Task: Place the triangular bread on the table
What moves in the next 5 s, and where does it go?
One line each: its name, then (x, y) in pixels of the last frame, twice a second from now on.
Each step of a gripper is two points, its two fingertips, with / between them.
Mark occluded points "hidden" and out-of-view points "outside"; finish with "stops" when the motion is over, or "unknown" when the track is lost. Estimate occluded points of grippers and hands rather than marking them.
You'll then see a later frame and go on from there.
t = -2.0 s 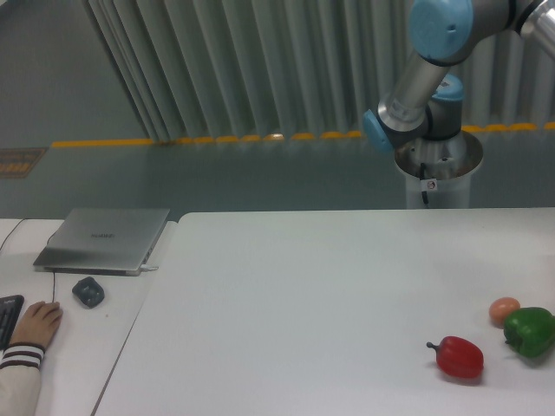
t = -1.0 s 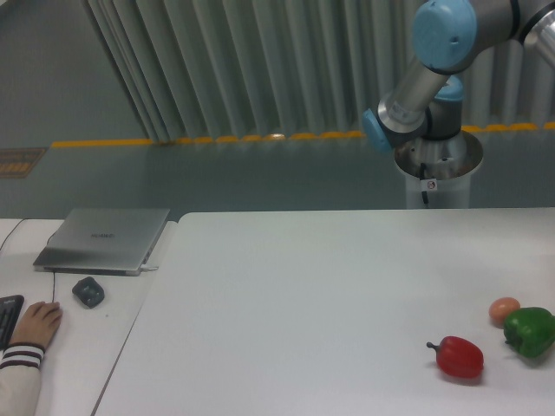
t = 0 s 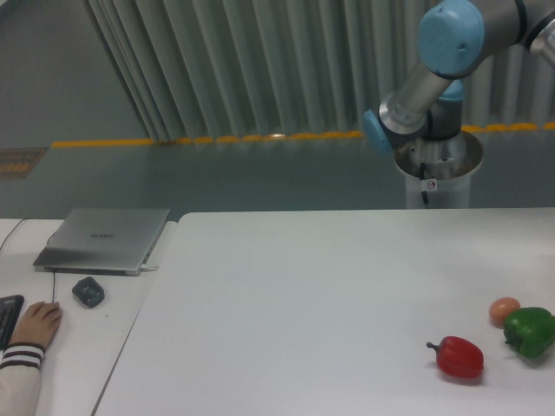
triangular bread: hidden hidden hidden hidden hidden hidden hidden hidden (530, 262) (506, 272) (483, 281)
robot gripper: outside outside outside outside outside outside outside outside (527, 253)/(546, 253) (513, 257)/(544, 264) (498, 260)/(542, 274)

